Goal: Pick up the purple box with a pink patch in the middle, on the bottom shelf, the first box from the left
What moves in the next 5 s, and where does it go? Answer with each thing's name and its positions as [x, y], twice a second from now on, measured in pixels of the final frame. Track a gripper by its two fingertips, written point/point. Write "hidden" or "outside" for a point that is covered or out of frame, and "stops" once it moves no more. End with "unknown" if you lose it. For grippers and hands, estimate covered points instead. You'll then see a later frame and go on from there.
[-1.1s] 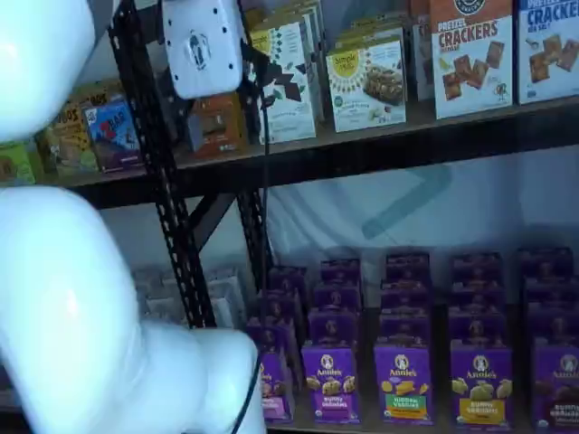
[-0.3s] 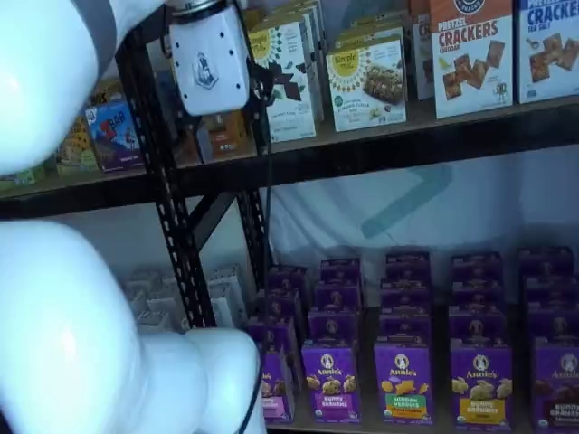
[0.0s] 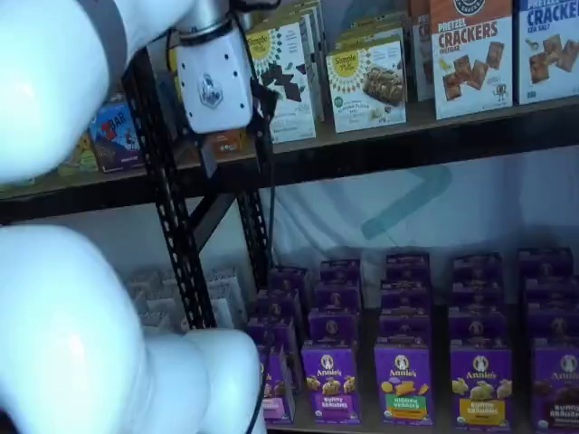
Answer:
gripper: [213, 169]/[262, 163] [219, 196]/[265, 192] [223, 227]/[267, 226] [232, 262]/[274, 261] [240, 295]/[280, 295] [244, 312]/[283, 313] [250, 326]/[288, 327] [254, 337]/[290, 338] [252, 339]/[287, 342] [255, 339]/[289, 340] [254, 336]/[287, 337]

